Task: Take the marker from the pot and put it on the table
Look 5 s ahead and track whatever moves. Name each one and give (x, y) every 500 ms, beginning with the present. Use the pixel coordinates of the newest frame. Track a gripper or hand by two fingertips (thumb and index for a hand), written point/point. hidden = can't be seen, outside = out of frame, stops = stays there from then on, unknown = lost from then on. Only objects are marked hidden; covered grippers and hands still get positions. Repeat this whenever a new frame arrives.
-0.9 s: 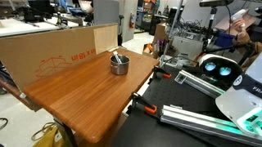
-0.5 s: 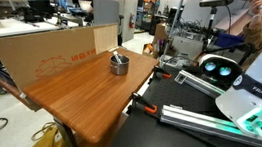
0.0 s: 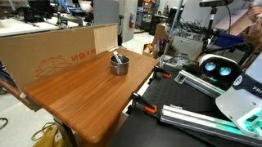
human hand: (260, 10)/(253, 11) (253, 24)/(246, 26) (248, 36)/(240, 38) (246, 43)/(239, 43) (243, 49)/(236, 51) (242, 54)/(235, 56) (242, 58)/(235, 60) (242, 60)/(235, 61) (242, 60)/(236, 62) (241, 58)/(235, 61) (239, 52)/(233, 53)
gripper: outside outside (146, 11)/(134, 11) (132, 25)/(117, 23) (129, 36)/(112, 35) (127, 43)/(111, 43) (127, 46)/(112, 48) (126, 50)/(110, 53) (122, 53)/(112, 55) (119, 54)/(115, 55) (117, 50)/(113, 51)

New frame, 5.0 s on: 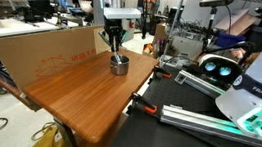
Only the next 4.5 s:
white marker with black cap: (118, 59) (114, 42) (111, 44) (110, 59) (108, 71) (107, 75) (109, 73) stops
human hand: (239, 52)/(233, 53) (238, 40)/(231, 43) (236, 48)/(229, 51) (242, 61)/(236, 63) outside outside outside outside outside (239, 49)/(232, 50)
gripper: (117, 50)/(113, 51) (114, 33)/(110, 33) (108, 28)/(103, 27) (106, 48)/(101, 49) (102, 63)/(98, 65) (99, 67)/(97, 70) (100, 66)/(98, 69) (103, 61)/(101, 69) (100, 54)/(96, 69) (91, 41)/(86, 56)

